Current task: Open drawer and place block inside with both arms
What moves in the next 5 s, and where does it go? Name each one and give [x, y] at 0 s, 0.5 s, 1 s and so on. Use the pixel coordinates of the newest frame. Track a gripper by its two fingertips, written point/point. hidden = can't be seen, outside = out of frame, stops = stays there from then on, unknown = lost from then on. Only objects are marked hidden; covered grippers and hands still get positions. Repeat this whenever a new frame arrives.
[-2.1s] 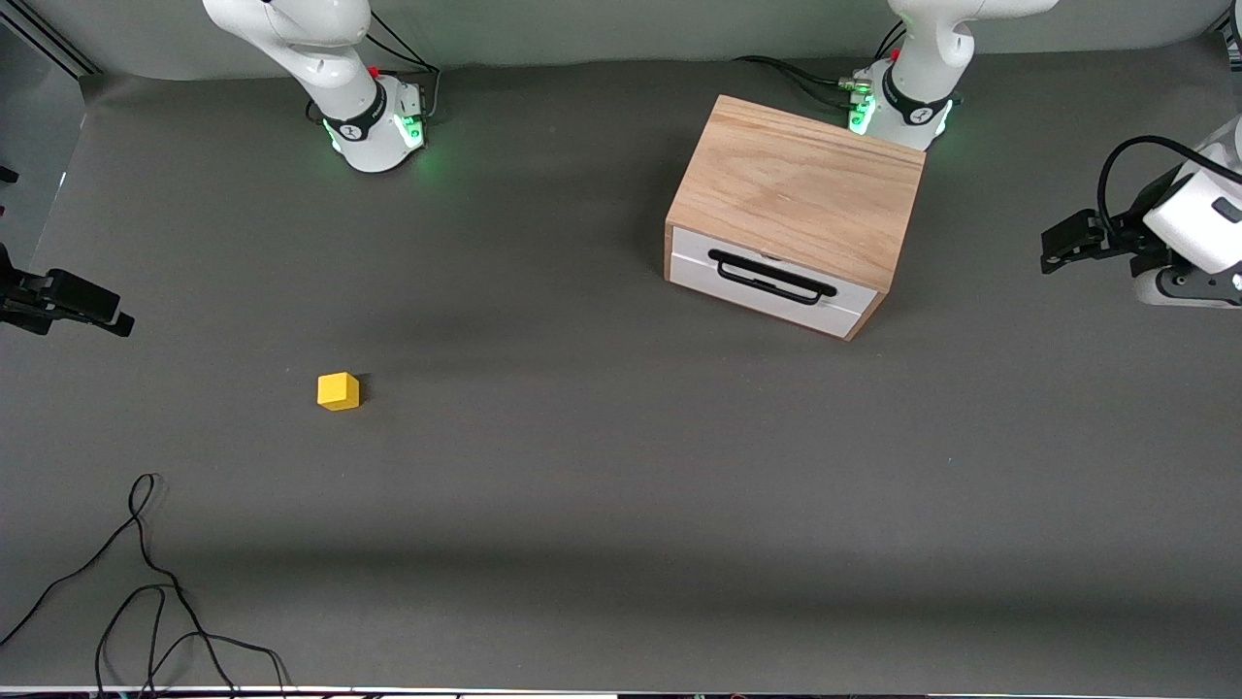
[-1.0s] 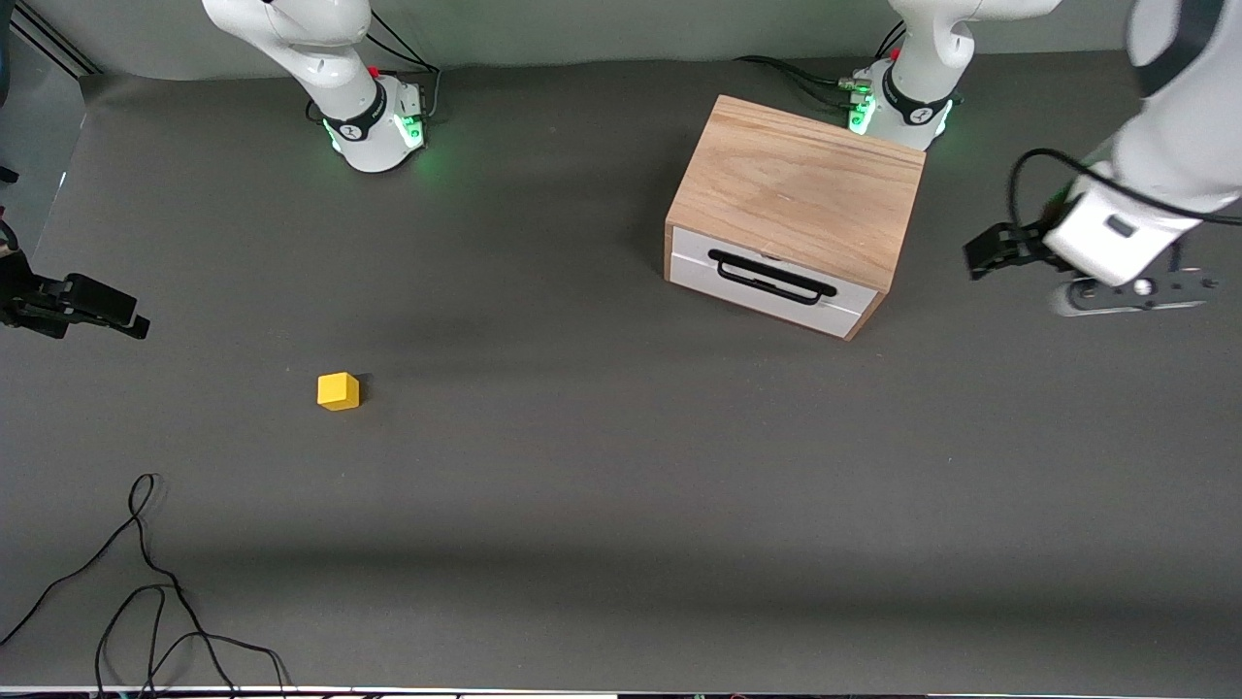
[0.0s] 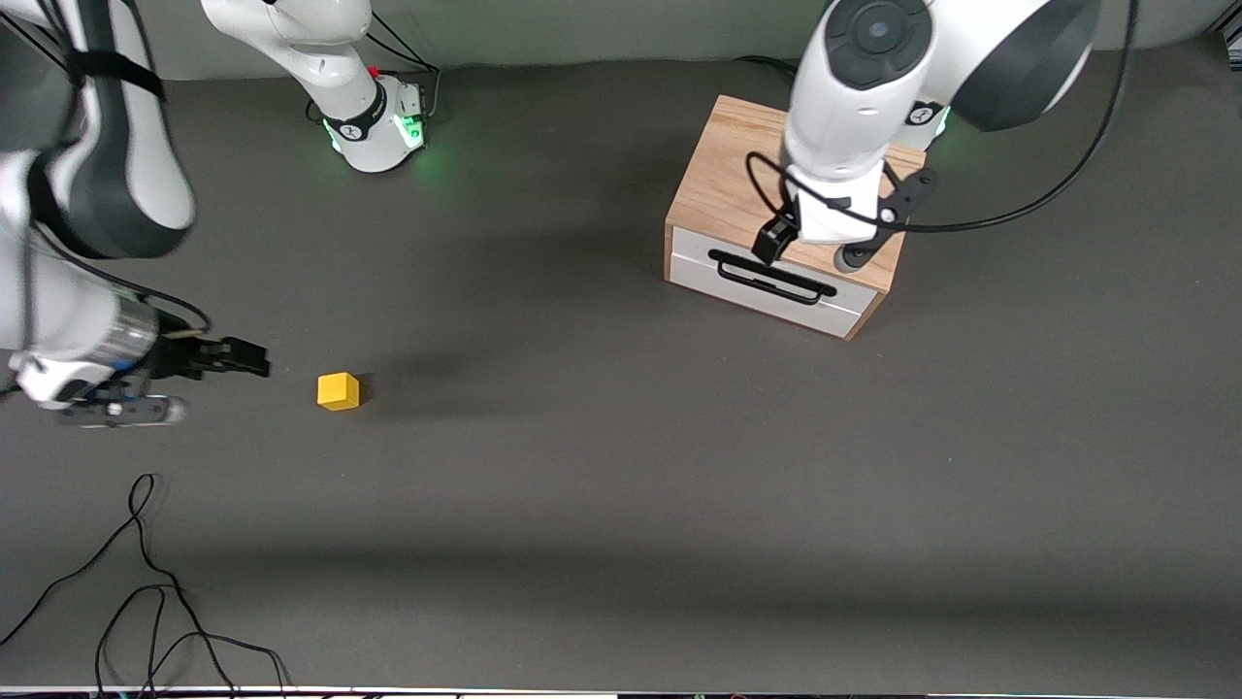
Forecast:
yellow block: [338, 392] [338, 392] [339, 392] [341, 392] [341, 393] [320, 399] [286, 398] [263, 398] [316, 400] [382, 396] [407, 400]
white-fronted wooden drawer with black handle: [780, 249] [780, 249] [780, 249] [780, 249] [780, 249] [780, 249] [779, 253] [774, 267] [767, 283] [761, 298] [757, 306]
robot's left gripper: [775, 253]/[823, 203] [751, 292]/[786, 236] [742, 331]/[774, 279] [745, 335]/[775, 285] [745, 333]/[772, 285] [745, 334]/[771, 287] [739, 343]/[766, 296] [732, 362]/[758, 314] [725, 380]/[751, 331] [718, 399]/[742, 350] [708, 418]/[733, 369]
robot's right gripper: [201, 372]/[262, 370] [282, 389]/[334, 387] [315, 395]/[363, 391] [320, 397]/[367, 392] [333, 397]/[360, 395] [312, 405]/[341, 402] [278, 401]/[310, 398] [253, 401]/[289, 400] [295, 406]/[331, 401] [365, 398]/[401, 395] [420, 402]/[455, 407]

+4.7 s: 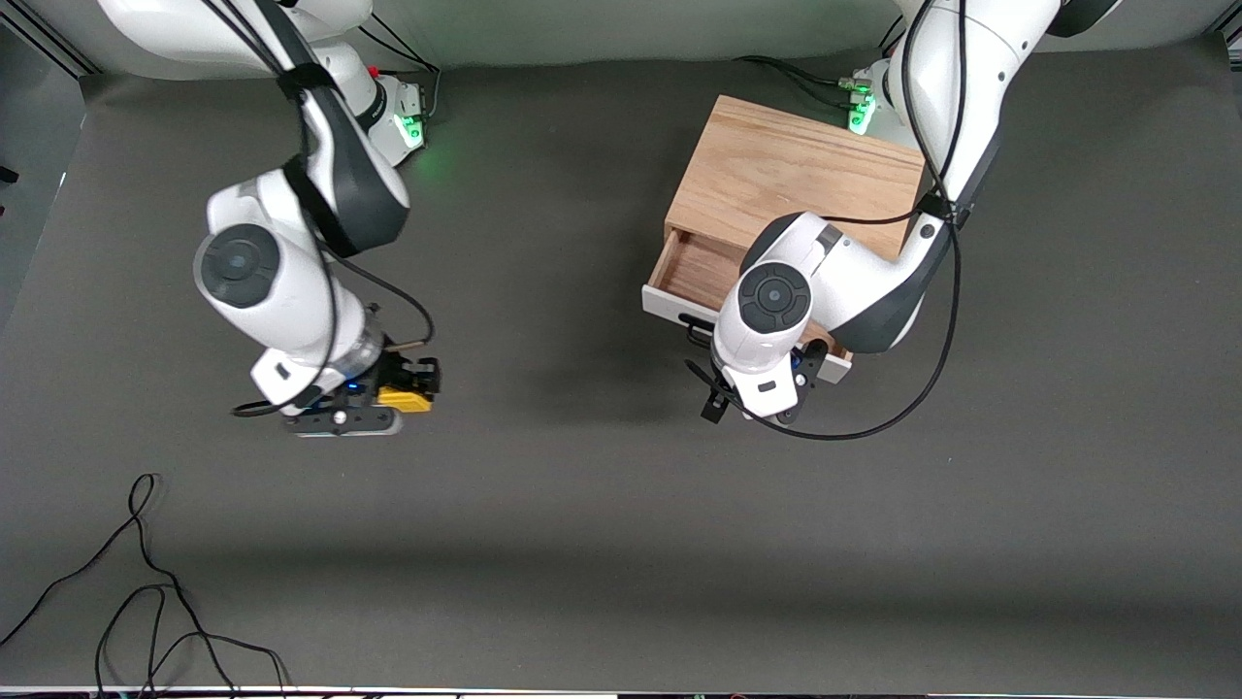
yellow block: [404, 394] [408, 404] [413, 413] [484, 380] [571, 348] [669, 305] [709, 277] [707, 275] [697, 284] stops
robot's left gripper: [714, 407]/[739, 358] [706, 424]/[730, 375] [741, 440]/[768, 387] [918, 385]/[968, 338] [1039, 307]/[1110, 283] [1038, 260]/[1118, 252] [1043, 270]/[1123, 264] [1053, 274]/[1135, 268] [1052, 282]/[1134, 280] [1056, 294]/[1140, 292] [1046, 298]/[1129, 298]
robot's right gripper: [393, 397]/[429, 396] [420, 405]/[454, 412] [405, 411]/[439, 419] [431, 391]/[465, 399] [552, 341]/[587, 348] [660, 309]/[694, 315] [699, 268]/[732, 274] [692, 274]/[720, 289] [682, 276]/[709, 292] stops

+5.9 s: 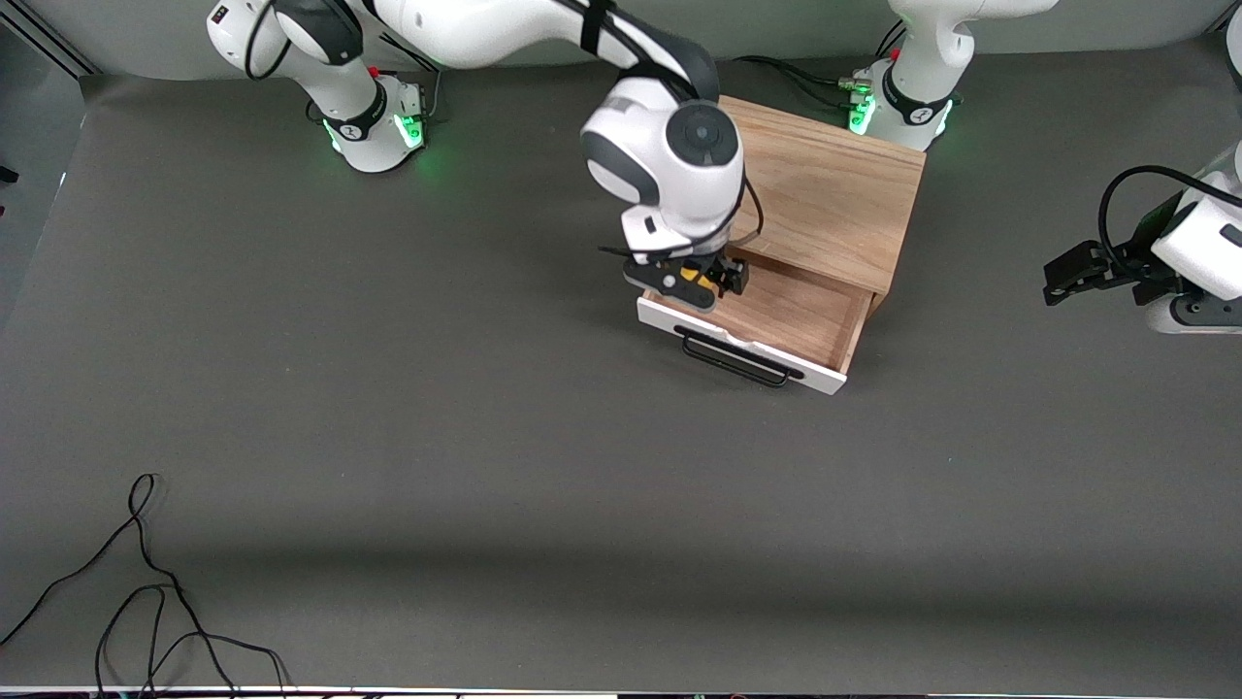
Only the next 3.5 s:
robot's right gripper: [667, 269]/[719, 292] [569, 214]/[631, 246] [280, 203]/[361, 229] [40, 249]/[133, 258] [30, 288]/[112, 292] [34, 295]/[113, 297] [31, 296]/[104, 295] [46, 273]/[118, 270]

